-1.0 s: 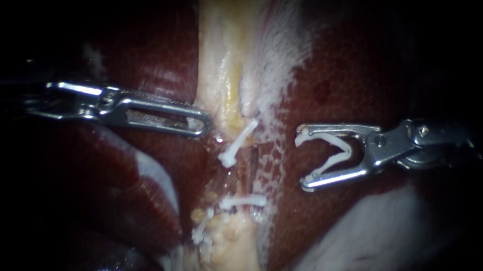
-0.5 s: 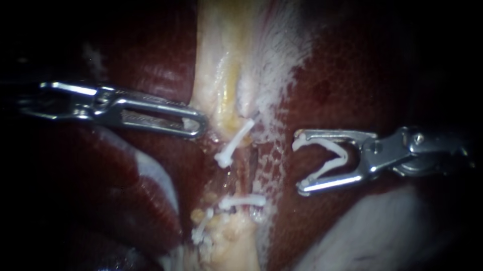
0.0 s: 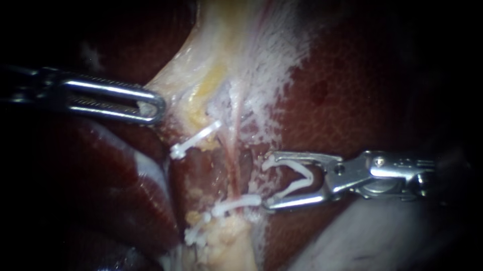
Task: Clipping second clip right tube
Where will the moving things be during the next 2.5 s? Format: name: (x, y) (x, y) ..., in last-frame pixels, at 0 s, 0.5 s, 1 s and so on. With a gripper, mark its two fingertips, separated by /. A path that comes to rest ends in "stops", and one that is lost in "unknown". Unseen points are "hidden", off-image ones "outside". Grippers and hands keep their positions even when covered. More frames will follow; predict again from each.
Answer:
white V-shaped surgical clip: (288, 178) (249, 195) (240, 205) (238, 205) stops
right gripper: (267, 157)/(265, 205) (229, 173)/(226, 224) (220, 186)/(220, 234) (217, 189)/(216, 233) (213, 197)/(212, 225) (210, 205)/(209, 218)

